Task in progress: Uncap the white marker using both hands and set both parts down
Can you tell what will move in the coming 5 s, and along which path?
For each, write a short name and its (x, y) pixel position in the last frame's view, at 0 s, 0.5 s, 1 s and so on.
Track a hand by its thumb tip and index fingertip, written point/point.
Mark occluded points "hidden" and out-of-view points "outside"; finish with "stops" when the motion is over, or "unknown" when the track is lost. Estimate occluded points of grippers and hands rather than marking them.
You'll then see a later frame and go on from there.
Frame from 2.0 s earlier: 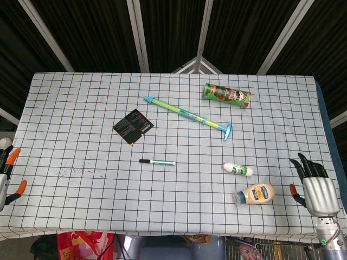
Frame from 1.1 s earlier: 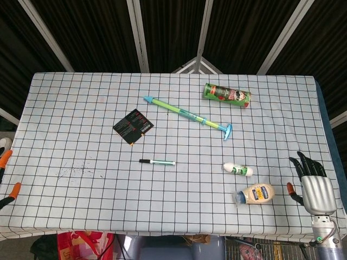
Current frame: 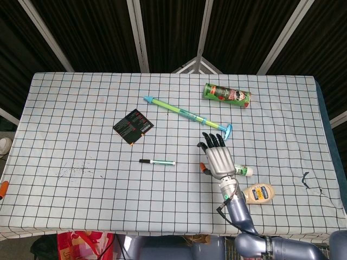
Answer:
white and green marker: (161, 162) (161, 162) (161, 162) (161, 162) (161, 163) (161, 163) (161, 164) (160, 165) (157, 164) (163, 158) (182, 152)
black marker cap: (145, 161) (145, 161) (145, 161) (145, 161) (145, 162) (144, 162) (144, 164) (144, 164) (140, 164) (144, 157) (161, 152)
left robot hand: (7, 181)/(0, 150) (6, 179)/(0, 148) (2, 179)/(0, 148) outside outside outside outside outside (1, 179)/(0, 148) (12, 175)/(2, 144) (46, 172)/(44, 144)
right robot hand: (201, 164)/(198, 145) (182, 168)/(178, 153) (171, 169)/(168, 155) (169, 168)/(168, 158) (169, 166)/(168, 160) (168, 166)/(168, 161) (168, 167)/(168, 161) (168, 168)/(167, 162) (164, 168)/(164, 161) (170, 162)/(171, 155) (190, 155)/(190, 148)

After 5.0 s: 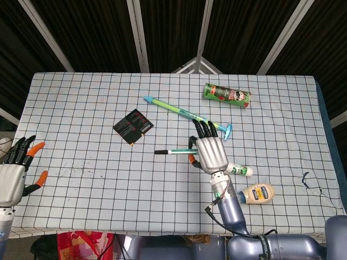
white and green marker: (182, 152) (180, 155) (169, 159) (165, 159) (163, 160) (164, 160) (162, 161) (164, 160) stops
black marker cap: (161, 152) (158, 154) (146, 159) (142, 161) (140, 160) (141, 159) (139, 162) (141, 160) (142, 161) stops
left robot hand: (46, 172)/(44, 144) (89, 167)/(91, 143) (105, 167)/(109, 146) (117, 166)/(120, 148) (129, 166)/(133, 152) (136, 165)/(140, 153) (138, 165)/(141, 157) stops
right robot hand: (190, 155)/(190, 148) (189, 160)/(189, 153) (178, 162)/(178, 155) (174, 162)/(173, 155) (172, 164)/(172, 156) (172, 164)/(172, 157) (171, 164)/(170, 157) (172, 164)/(172, 157) stops

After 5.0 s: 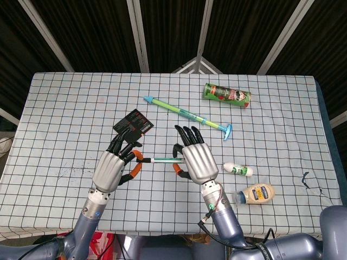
white and green marker: (166, 160) (166, 160) (168, 159) (169, 160) (168, 160) (169, 158) (182, 156) (182, 161) (177, 168) (175, 172) (175, 172)
black marker cap: (144, 160) (144, 159) (145, 159) (145, 160) (145, 161) (140, 160) (115, 159) (105, 158) (110, 152) (114, 149) (114, 149)
left robot hand: (140, 163)/(142, 159) (141, 163)/(143, 157) (141, 162)/(143, 157) (143, 163)/(145, 158) (142, 164)/(144, 158) (137, 162)/(138, 157) (112, 162)/(113, 157) (103, 160)/(103, 155) (104, 161)/(102, 141) (86, 160)/(81, 134) (44, 163)/(34, 135)
right robot hand: (175, 164)/(175, 157) (175, 164)/(175, 157) (176, 163)/(176, 157) (177, 164)/(177, 157) (176, 164)/(176, 158) (180, 161)/(180, 155) (192, 160)/(192, 154) (192, 165)/(192, 159) (187, 170)/(185, 159) (196, 164)/(194, 145) (240, 156)/(240, 133)

